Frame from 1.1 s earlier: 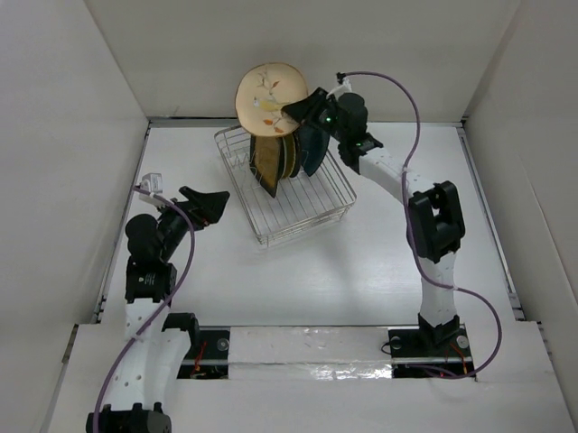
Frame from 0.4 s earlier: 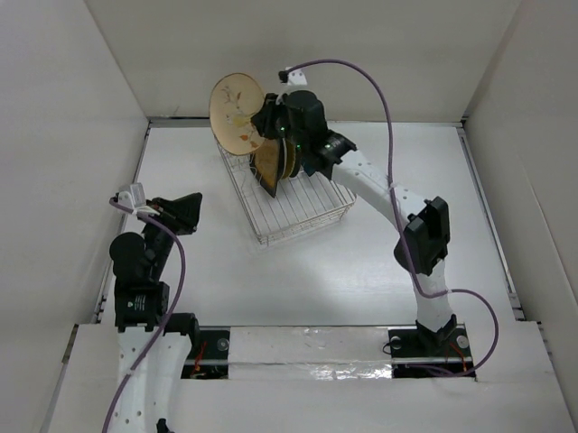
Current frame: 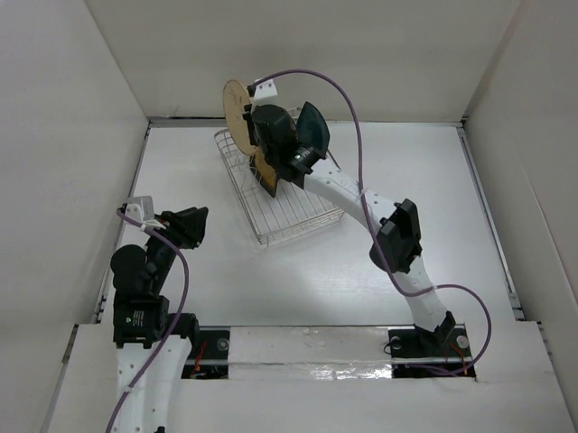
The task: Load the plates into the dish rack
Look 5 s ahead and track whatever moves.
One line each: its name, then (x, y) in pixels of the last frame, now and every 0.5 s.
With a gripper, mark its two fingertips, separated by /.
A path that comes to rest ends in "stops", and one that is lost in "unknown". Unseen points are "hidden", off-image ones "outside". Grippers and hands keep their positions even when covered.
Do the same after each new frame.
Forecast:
cream round plate with bird pattern: (239, 117) (246, 139) (242, 154) stops
robot's right gripper: (253, 119)/(258, 117) (259, 134)/(264, 133) (253, 155)/(257, 153) (245, 147)/(263, 140) (272, 102)/(291, 96) (267, 140)/(277, 135) (274, 140)/(276, 139) (280, 142)/(282, 141) (280, 141)/(283, 140) (277, 139)/(280, 139) (277, 144)/(279, 144)

